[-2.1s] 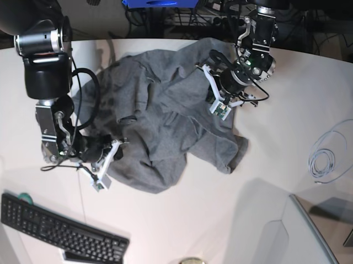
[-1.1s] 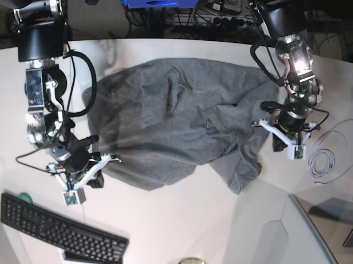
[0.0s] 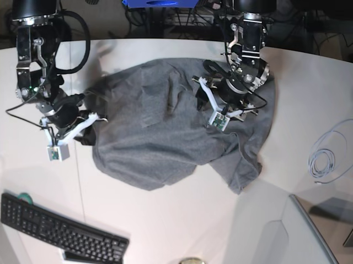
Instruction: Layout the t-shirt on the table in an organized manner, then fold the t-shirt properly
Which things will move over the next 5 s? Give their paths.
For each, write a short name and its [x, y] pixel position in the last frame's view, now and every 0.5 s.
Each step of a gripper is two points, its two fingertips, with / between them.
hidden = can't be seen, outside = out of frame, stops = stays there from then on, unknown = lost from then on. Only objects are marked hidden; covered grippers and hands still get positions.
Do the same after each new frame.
grey t-shirt: [179, 119] [179, 119] [179, 119] [179, 119] [178, 118] [178, 118] [178, 118] [178, 118] [179, 120] [180, 123] [182, 127]
robot's left gripper: [220, 119]/[202, 110] [239, 130]/[239, 130] [299, 105]/[299, 105] [298, 94]/[298, 94] [286, 99]/[286, 98] [217, 109]/[216, 108] [213, 123]/[202, 111] [214, 128]/[203, 117] [214, 122]/[203, 111] [220, 127]/[219, 126] [234, 139]/[232, 138]
robot's right gripper: [92, 147]/[91, 147] [136, 121]/[114, 129] [151, 128]/[129, 136] [154, 116]/[148, 119] [127, 103]/[126, 104] [129, 83]/[128, 84] [128, 83]/[127, 84] [128, 83]/[127, 84] [128, 84]/[127, 85] [128, 83]/[127, 84] [127, 86]/[126, 87]

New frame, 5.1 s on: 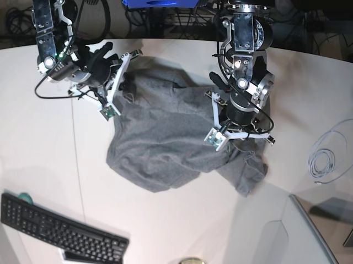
grey t-shirt: [182, 128] [184, 129] [186, 131] [185, 140] [170, 178] [155, 216] [156, 187] [163, 155] stops
robot's left gripper: [232, 140]/[231, 139] [232, 129]/[228, 126] [257, 129]/[256, 128] [301, 163]/[300, 163] [271, 233]/[270, 233] outside [288, 159]/[287, 159] [275, 103]/[274, 103] [288, 97]/[267, 96] [292, 110]/[264, 110] [281, 119]/[265, 119]
robot's right gripper: [127, 88]/[126, 89] [127, 88]/[126, 89] [122, 90]/[120, 90] [101, 143]/[99, 144] [66, 228]/[65, 228] outside [41, 156]/[40, 156] [61, 100]/[60, 100] [51, 115]/[34, 112] [61, 121]/[43, 121] [65, 118]/[47, 118]

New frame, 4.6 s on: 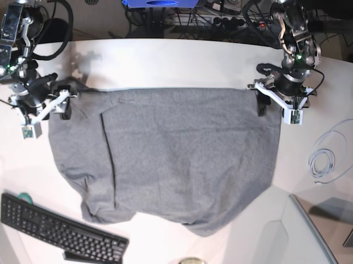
grey t-shirt: [163, 153] [163, 153] [163, 153] [163, 154] [164, 154] [164, 153] [164, 152] [164, 151] [163, 149] [163, 144] [163, 137]
robot's left gripper: [283, 114]/[263, 114] [281, 121]/[265, 120] [287, 114]/[272, 114] [279, 113]/[269, 113] [280, 115]/[277, 115] [283, 115]/[272, 115] [278, 106]/[278, 106] [282, 92]/[282, 92] [282, 93]/[282, 93] [283, 93]/[282, 93] [289, 94]/[288, 94]
robot's right gripper: [66, 121]/[48, 121] [65, 117]/[47, 117] [65, 117]/[47, 117] [65, 118]/[48, 117] [65, 118]/[48, 117] [65, 118]/[48, 118] [66, 117]/[48, 117] [69, 115]/[52, 114] [69, 93]/[67, 93] [83, 66]/[82, 66] [77, 65]/[61, 72]

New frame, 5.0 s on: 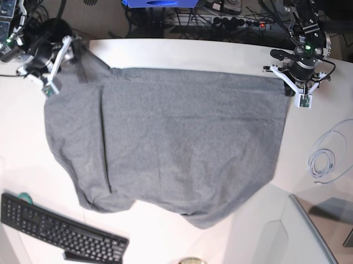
robot's left gripper: [289, 94]/[288, 94] [289, 93]/[289, 93] [288, 93]/[288, 93] [288, 93]/[288, 93] [288, 93]/[288, 93] [293, 91]/[284, 90] [291, 107]/[282, 106] [278, 100]/[278, 100] [294, 89]/[294, 89] [300, 81]/[287, 87] [276, 89]/[275, 90]
robot's right gripper: [77, 65]/[61, 72] [51, 80]/[36, 75] [61, 84]/[47, 79] [68, 87]/[54, 82] [72, 82]/[71, 82] stops

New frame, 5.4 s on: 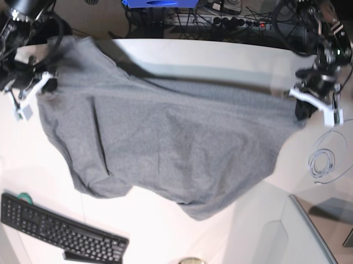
grey t-shirt: [161, 133] [156, 183] [146, 222] [141, 208] [146, 155] [146, 154] [149, 155] [149, 155] [149, 155] [149, 155] [155, 151]
robot's left gripper: [300, 119]/[299, 119] [253, 213]/[252, 213] outside [285, 181]/[284, 181] [260, 119]/[258, 119] [266, 113]/[265, 113] [271, 112]/[270, 112] [280, 104]/[262, 104] [270, 132]/[270, 132] [252, 126]/[252, 126] [264, 125]/[264, 125]
robot's right gripper: [52, 91]/[51, 91] [57, 199]/[57, 199] outside [31, 155]/[30, 155] [51, 101]/[50, 101] [54, 93]/[53, 93] [72, 90]/[71, 90] [45, 100]/[30, 97] [84, 143]/[77, 144] [110, 138]/[109, 138] [104, 126]/[103, 126]

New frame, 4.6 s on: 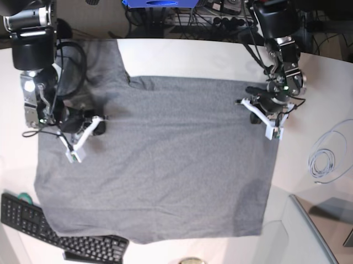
robot's left gripper: [255, 120]/[255, 120] [262, 131]/[262, 131] [270, 143]/[270, 143] [257, 146]/[257, 146] [267, 153]/[267, 153] [289, 117]/[289, 117] [287, 116]/[282, 116] [292, 116]/[277, 118] [283, 119]/[281, 119] [289, 119]/[277, 120] [283, 119]/[283, 119]
robot's right gripper: [102, 134]/[101, 134] [106, 123]/[105, 123] [67, 156]/[66, 156] [48, 138]/[48, 138] [49, 153]/[49, 153] [66, 145]/[65, 145] [66, 140]/[65, 140] stops

